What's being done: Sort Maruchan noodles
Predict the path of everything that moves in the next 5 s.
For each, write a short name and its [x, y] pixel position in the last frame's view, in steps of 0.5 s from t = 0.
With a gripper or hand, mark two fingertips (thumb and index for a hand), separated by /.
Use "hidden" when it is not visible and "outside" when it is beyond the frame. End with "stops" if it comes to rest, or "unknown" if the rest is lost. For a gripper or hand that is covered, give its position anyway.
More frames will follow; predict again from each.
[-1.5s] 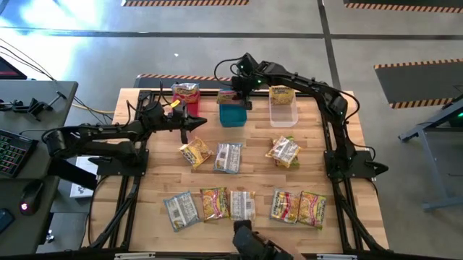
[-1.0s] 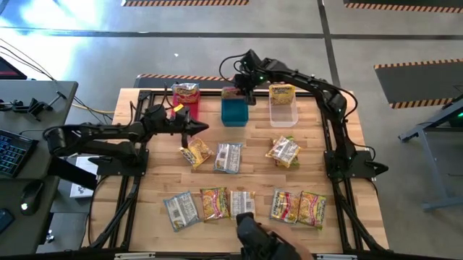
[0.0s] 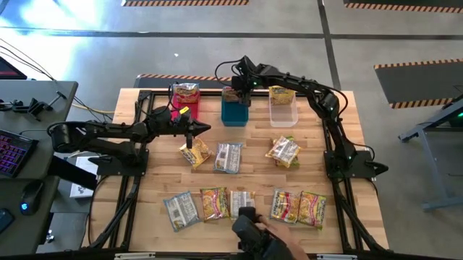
green and pink noodle packet: [215, 204] [215, 204] [215, 204] [215, 204] [215, 204] [215, 204] [215, 204] [215, 206] [215, 207] [215, 209] [221, 195]
human hand: [257, 225]/[259, 217] outside outside outside outside [263, 256]/[261, 247] outside outside outside outside outside
robot's left gripper: [211, 127]/[211, 127] [211, 127]/[211, 127] [211, 127]/[211, 127] [211, 129]/[211, 129] [211, 129]/[211, 129] [212, 132]/[212, 132] [211, 145]/[211, 145] [213, 174]/[212, 179] [223, 188]/[222, 194] [222, 195]/[221, 198] [226, 182]/[226, 182]
robot's right gripper: [237, 96]/[238, 88] [237, 93]/[238, 84] [230, 88]/[231, 84] [229, 90]/[230, 89] [229, 86]/[229, 85] [233, 88]/[233, 88] [241, 111]/[241, 111] [252, 131]/[252, 131] [251, 139]/[251, 139] stops

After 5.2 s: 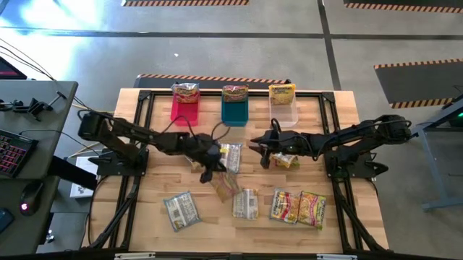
green and pink noodle packet: [225, 184] [232, 164] [228, 157] [228, 153] [229, 148] [229, 139] [228, 130] [230, 119] [232, 106] [233, 99] [232, 99]
robot's left gripper: [227, 171]/[227, 171] [229, 154]/[229, 154] [231, 148]/[231, 148] [231, 142]/[231, 142] [232, 139]/[232, 139] [232, 138]/[232, 138] [218, 128]/[218, 131] [209, 127]/[209, 127] stops
robot's right gripper: [248, 147]/[250, 142] [239, 158]/[240, 148] [231, 159]/[233, 150] [228, 153]/[230, 144] [226, 153]/[228, 145] [226, 151]/[226, 147] [228, 141]/[228, 137] [233, 107]/[232, 102] [234, 99]/[233, 95] stops

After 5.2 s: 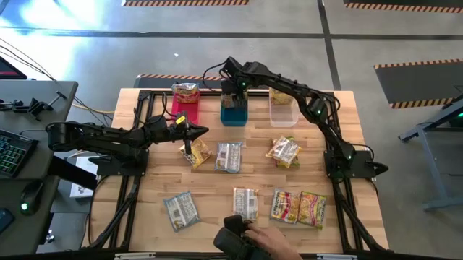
human hand: [245, 233]/[248, 225] [255, 240]/[254, 235] [247, 251]/[247, 244] [246, 254]/[245, 248] [245, 255]/[244, 249] [246, 254]/[244, 247] [243, 256]/[241, 249] [237, 258]/[235, 253] [234, 259]/[232, 256] outside outside
robot's right gripper: [233, 98]/[232, 89] [235, 100]/[235, 94] [230, 110]/[230, 110] [228, 107]/[228, 107] [229, 112]/[229, 112] [228, 106]/[228, 106] [226, 105]/[226, 105] [219, 107]/[219, 107] [218, 106]/[218, 106] [224, 109]/[224, 109] [228, 111]/[228, 111]

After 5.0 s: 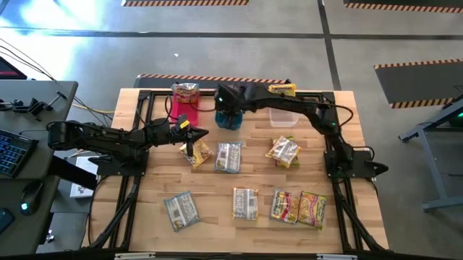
yellow and white noodle packet: [284, 151] [284, 151] [284, 151] [284, 151] [282, 150] [279, 151] [274, 151] stops
green and pink noodle packet: [287, 152] [287, 152] [287, 152] [287, 152] [285, 152] [282, 153] [278, 154] [275, 155] stops
robot's left gripper: [209, 132]/[209, 132] [219, 140]/[219, 140] [249, 154]/[249, 157] [254, 150]/[254, 156] [254, 148]/[254, 154] [255, 149]/[255, 155] [259, 154]/[257, 160] [259, 158]/[257, 164] stops
robot's right gripper: [228, 111]/[228, 111] [250, 127]/[250, 127] [270, 133]/[270, 133] [292, 166]/[293, 163] [289, 166]/[290, 156] [282, 158]/[282, 158] [273, 160]/[273, 160] [269, 161]/[269, 161] [267, 160]/[267, 160] [265, 159]/[265, 159] [264, 160]/[266, 155]

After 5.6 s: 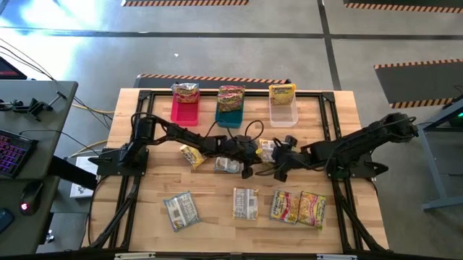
yellow and white noodle packet: [271, 151] [275, 148] [277, 147] [272, 148] [275, 129] [279, 100] [280, 96] [280, 98] stops
human hand: outside outside outside outside outside outside [318, 242]/[320, 235] [315, 239]/[318, 232] [315, 240]/[318, 233] [320, 246]/[324, 238] [326, 252]/[330, 243]
robot's left gripper: [262, 161]/[262, 161] [268, 155]/[268, 155] [270, 152]/[270, 152] [269, 152]/[269, 153] [255, 136]/[255, 138] [240, 137]/[240, 137] stops
robot's right gripper: [270, 162]/[273, 153] [272, 165]/[279, 151] [275, 157]/[281, 146] [276, 152]/[278, 149] [281, 139]/[282, 135] [288, 101]/[288, 97] [286, 100]/[285, 96] [283, 101]/[283, 97] [281, 99]/[282, 92] [282, 99]/[284, 89] [286, 96]/[289, 88]

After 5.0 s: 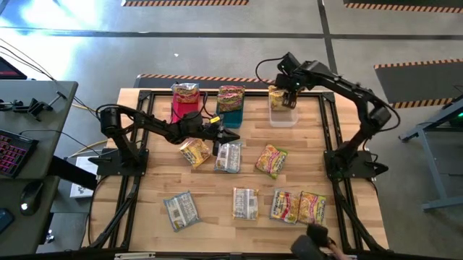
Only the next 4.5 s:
blue and pink noodle packet: [285, 206] [285, 206] [285, 206] [285, 206] [285, 206] [285, 207] [282, 206] [273, 191] [255, 164] [252, 152]
robot's left gripper: [240, 138]/[240, 138] [239, 137]/[239, 137] [239, 140]/[239, 140] [239, 143]/[239, 143] [239, 143]/[239, 143] [239, 143]/[239, 143] [239, 143]/[239, 143] [239, 145]/[239, 145] [245, 148]/[246, 154] [248, 142]/[249, 150]
robot's right gripper: [286, 96]/[289, 88] [289, 99]/[289, 98] [281, 135]/[281, 135] [279, 157]/[279, 157] [282, 191]/[284, 183] [280, 202]/[281, 193] [278, 197]/[278, 196] [270, 182]/[270, 182] [259, 152]/[259, 152] [256, 145]/[256, 145]

